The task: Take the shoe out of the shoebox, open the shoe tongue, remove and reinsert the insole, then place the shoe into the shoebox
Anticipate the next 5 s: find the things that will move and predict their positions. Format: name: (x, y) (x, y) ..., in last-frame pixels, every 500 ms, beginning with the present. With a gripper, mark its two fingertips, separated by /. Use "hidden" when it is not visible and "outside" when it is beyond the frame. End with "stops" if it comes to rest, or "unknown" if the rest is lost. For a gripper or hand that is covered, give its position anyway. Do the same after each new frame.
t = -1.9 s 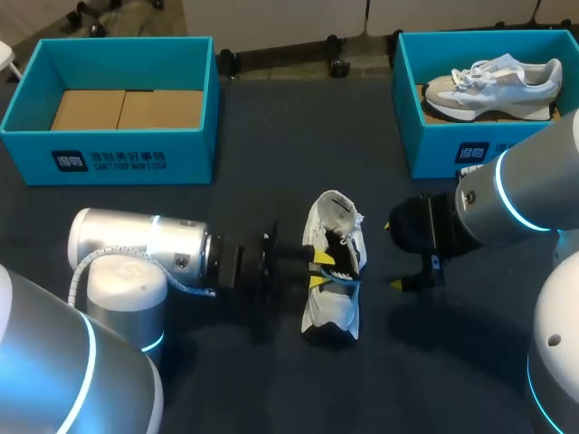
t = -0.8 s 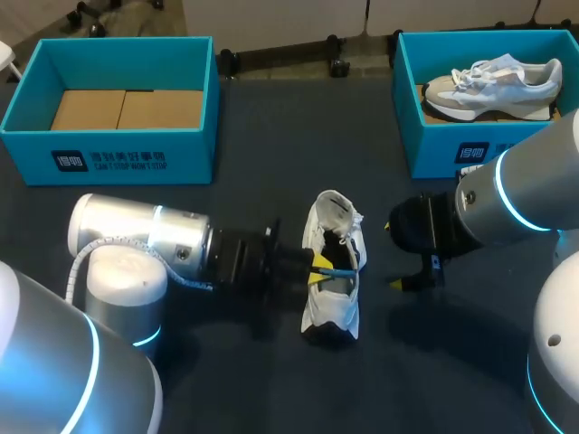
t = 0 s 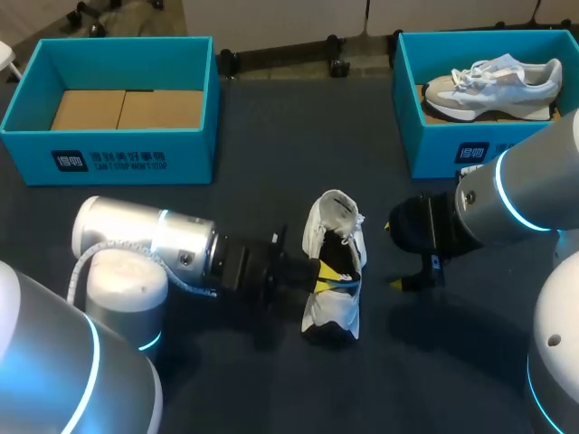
robot's left gripper: (338, 280)/(338, 282) (335, 275)/(334, 277) (338, 257)/(328, 291) (335, 251)/(324, 290) (330, 245)/(319, 284) (321, 237)/(301, 285) (311, 231)/(282, 276) (300, 226)/(280, 249) (290, 229)/(289, 230) stops
robot's right gripper: (396, 282)/(391, 232) (396, 282)/(391, 232) (396, 282)/(391, 232) (396, 282)/(391, 232) (396, 282)/(391, 232) (396, 282)/(391, 232) (395, 282)/(390, 232) (408, 275)/(405, 225) (435, 252)/(429, 204) (468, 230)/(459, 183) (477, 212)/(462, 166)

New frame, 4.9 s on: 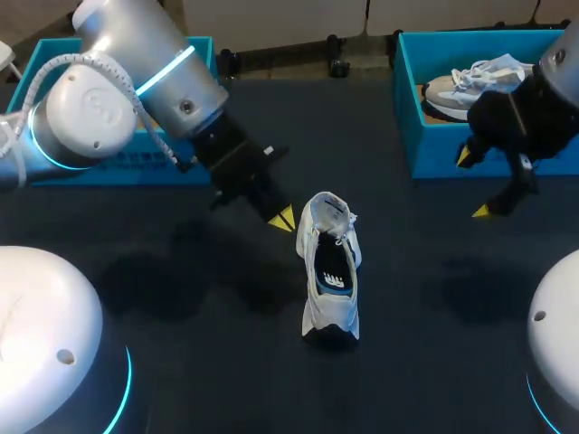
robot's left gripper: (292, 227)/(291, 228) (292, 227)/(291, 228) (291, 227)/(291, 228) (289, 226)/(288, 227) (307, 221)/(306, 221) (329, 241)/(328, 241) (328, 259)/(327, 259) (324, 273)/(323, 273) (330, 278)/(329, 278) (328, 277)/(327, 277) (329, 294)/(328, 294)
robot's right gripper: (478, 216)/(463, 170) (464, 220)/(449, 172) stops

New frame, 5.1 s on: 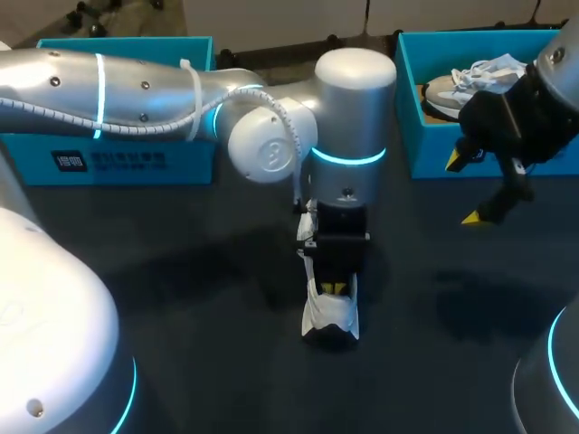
robot's left gripper: (333, 291)/(332, 291) (330, 291)/(329, 291) (332, 309)/(331, 309) (331, 301)/(330, 301) (331, 278)/(330, 278) (329, 256)/(329, 256) (345, 253)/(316, 255) (350, 242)/(301, 243) (350, 227)/(301, 228) (345, 206)/(296, 205) (333, 203)/(313, 202)

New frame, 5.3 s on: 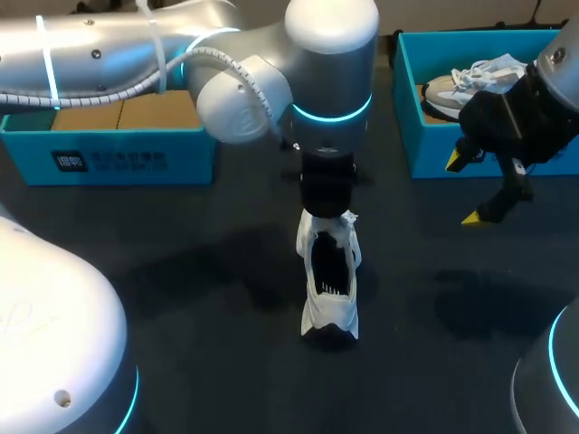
robot's left gripper: (333, 212)/(321, 212) (330, 226)/(316, 225) (333, 236)/(318, 236) (332, 261)/(318, 261) (331, 255)/(319, 255) (332, 267)/(319, 268) (332, 246)/(306, 254) (331, 235)/(282, 253) (330, 232)/(288, 261) (323, 238)/(301, 279) (329, 257)/(327, 306)

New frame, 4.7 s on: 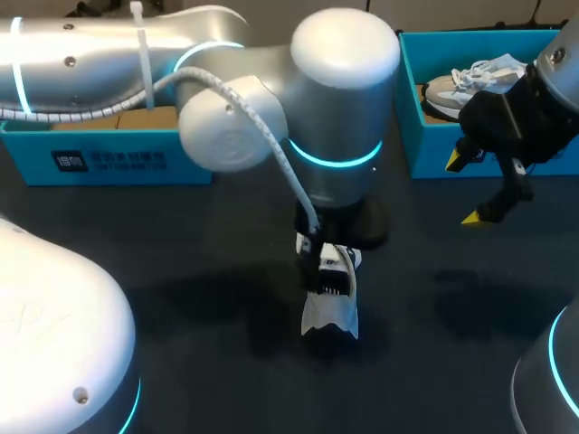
white sneaker: (329, 269) (329, 269) (329, 269) (329, 269) (329, 269) (329, 268) (327, 267) (323, 261) (317, 221) (306, 180) (303, 176)
robot's left gripper: (324, 244)/(312, 289) (329, 268)/(326, 317) (330, 289)/(333, 327) (330, 296)/(337, 342) (332, 302)/(340, 349) (328, 305)/(332, 349) (328, 325)/(329, 336) (326, 320)/(326, 330) (323, 280)/(323, 289) (309, 245)/(309, 255) (307, 242)/(307, 253)

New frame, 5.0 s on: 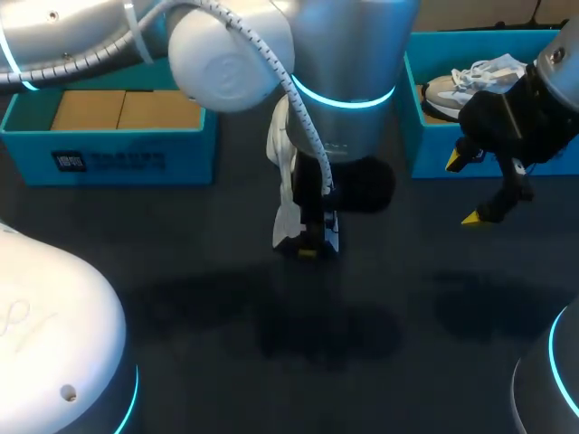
white sneaker: (303, 176) (303, 176) (292, 177) (262, 161) (209, 132) (156, 103) (108, 78) (80, 69) (52, 60) (28, 51) (25, 46)
robot's left gripper: (307, 242)/(307, 253) (307, 242)/(307, 253) (292, 245)/(291, 255) (255, 222)/(254, 232) (199, 175)/(197, 184) (136, 140)/(133, 147) (83, 125)/(79, 132) (37, 108)/(33, 115) (14, 104)/(9, 110) outside (1, 87)/outside

